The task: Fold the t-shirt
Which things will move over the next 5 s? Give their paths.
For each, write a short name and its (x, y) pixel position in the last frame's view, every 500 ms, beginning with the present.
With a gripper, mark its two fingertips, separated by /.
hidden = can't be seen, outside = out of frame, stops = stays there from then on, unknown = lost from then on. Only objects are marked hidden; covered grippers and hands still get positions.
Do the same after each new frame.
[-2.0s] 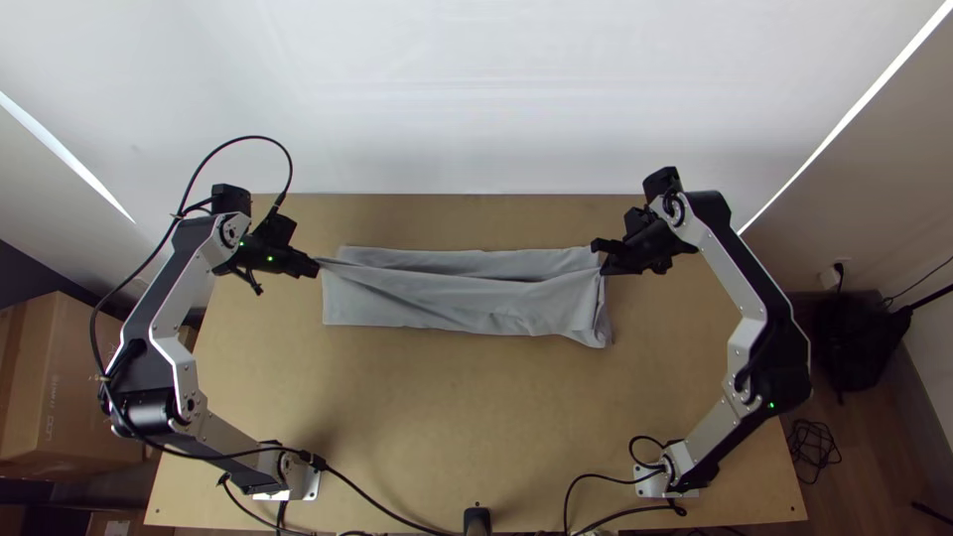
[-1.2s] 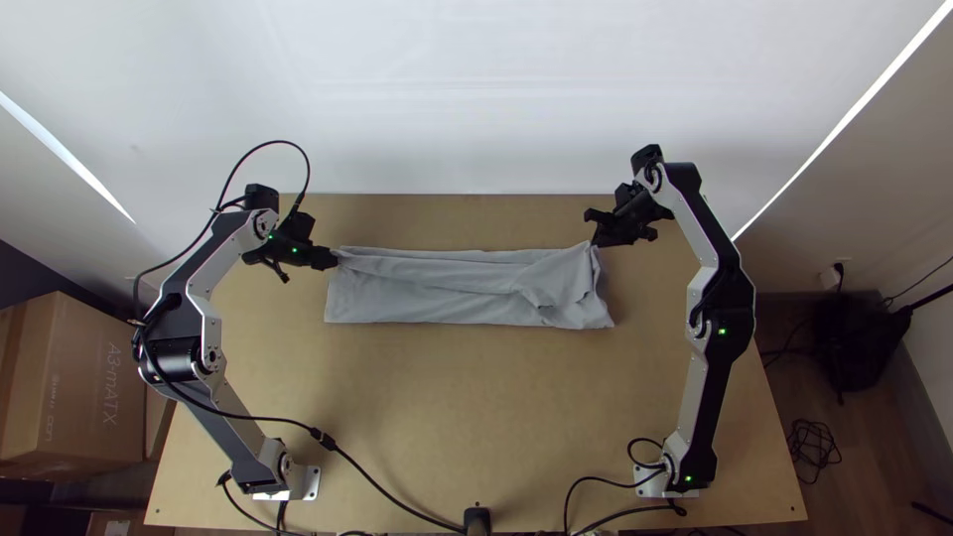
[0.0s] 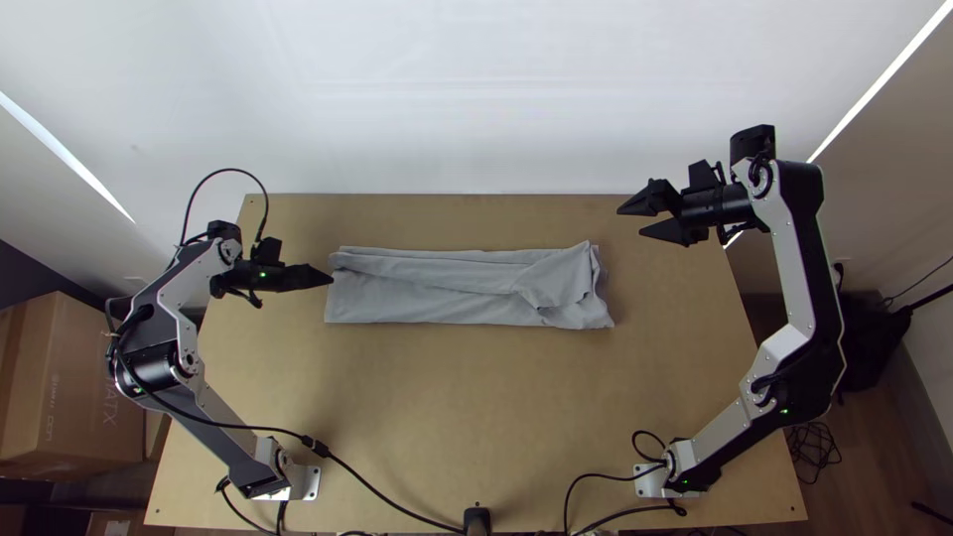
gray t-shirt: (471, 287) (471, 287) (464, 287) (419, 292) (401, 290) (419, 283) (441, 282) (452, 285) (459, 289) stops
robot's left gripper: (321, 285)/(339, 282) (346, 283)/(368, 285) (356, 281)/(380, 285) (287, 295)/(313, 292) (273, 279)/(301, 279) (357, 242)/(386, 253) (421, 248)/(450, 263) (466, 259)/(494, 277) (504, 265)/(531, 288) (446, 190)/(482, 211) (361, 184)/(404, 201)
robot's right gripper: (613, 209)/(638, 231) (615, 204)/(640, 227) (612, 206)/(638, 228) (617, 208)/(642, 230) (616, 213)/(641, 235) (615, 218)/(640, 240) (615, 219)/(640, 241) (598, 236)/(623, 256) (577, 258)/(604, 274) (535, 280)/(565, 291) (488, 267)/(524, 266)

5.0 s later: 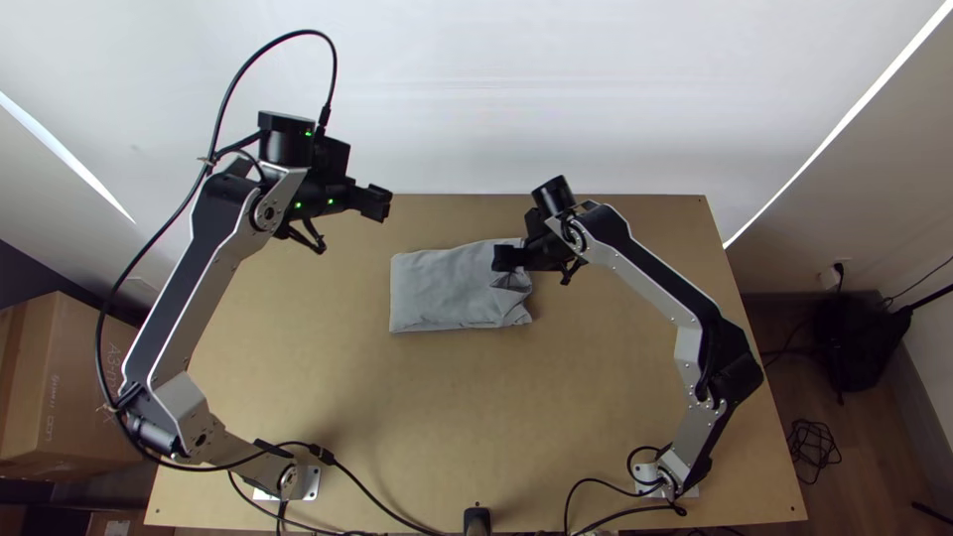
gray t-shirt: (460, 287) (460, 287) (460, 289) (460, 289) (460, 289) (460, 289) (489, 279) (538, 262) (613, 246) (654, 244) (654, 244)
robot's left gripper: (361, 184)/(404, 201) (329, 199)/(375, 213) (325, 203)/(370, 216) (304, 199)/(352, 209) (229, 194)/(285, 196) (218, 226)/(274, 223) (208, 241)/(264, 237) (214, 242)/(269, 238) (214, 238)/(269, 234) (224, 241)/(277, 238) (211, 243)/(266, 240)
robot's right gripper: (488, 267)/(524, 266) (481, 291)/(517, 289) (502, 318)/(536, 320) (517, 281)/(546, 289) (512, 273)/(538, 282) (495, 283)/(522, 291) (480, 286)/(507, 293) (560, 256)/(582, 273) (657, 244)/(674, 271) (731, 228)/(751, 257) (830, 173)/(871, 202)

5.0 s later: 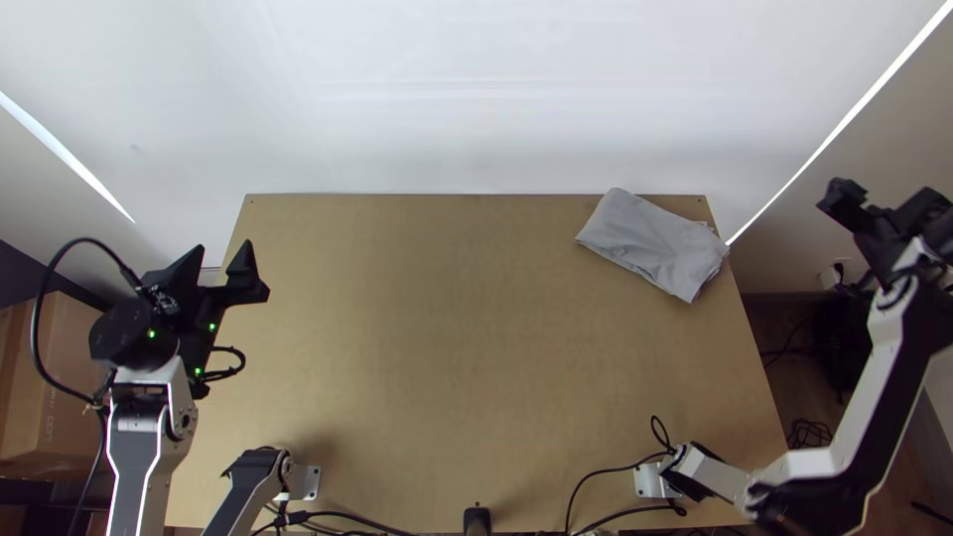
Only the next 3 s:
robot's left gripper: (211, 243)/(266, 240) (192, 285)/(249, 281) (217, 308)/(270, 305) (247, 322)/(295, 319) stops
robot's right gripper: (830, 173)/(871, 202) (874, 224)/(940, 256) (774, 305)/(835, 325) (724, 315)/(771, 336) (729, 329)/(774, 354) stops

